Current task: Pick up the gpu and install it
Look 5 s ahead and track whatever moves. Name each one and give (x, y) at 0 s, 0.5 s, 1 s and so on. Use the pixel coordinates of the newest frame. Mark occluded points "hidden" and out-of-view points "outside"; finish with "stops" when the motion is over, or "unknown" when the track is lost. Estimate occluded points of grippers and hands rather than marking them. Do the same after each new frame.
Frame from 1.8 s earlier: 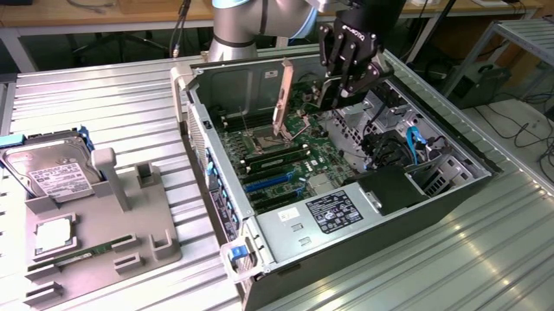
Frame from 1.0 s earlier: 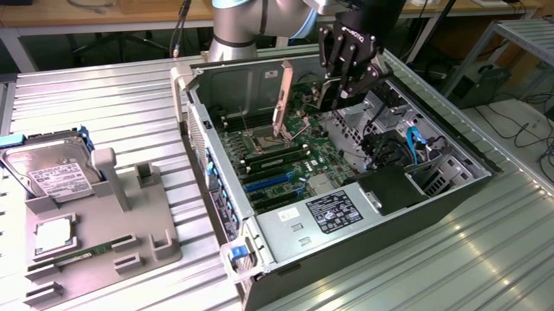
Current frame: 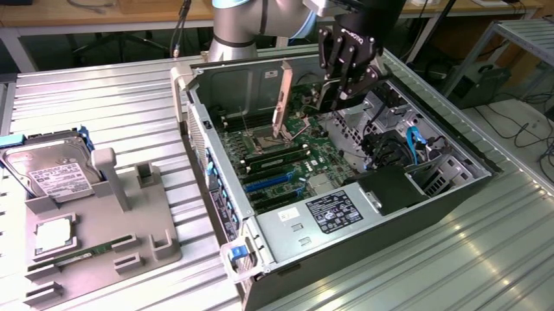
graphics card with fan: (325, 96) (325, 97) (325, 98) (324, 98) (324, 99) (323, 101) (323, 102) (322, 103) stops

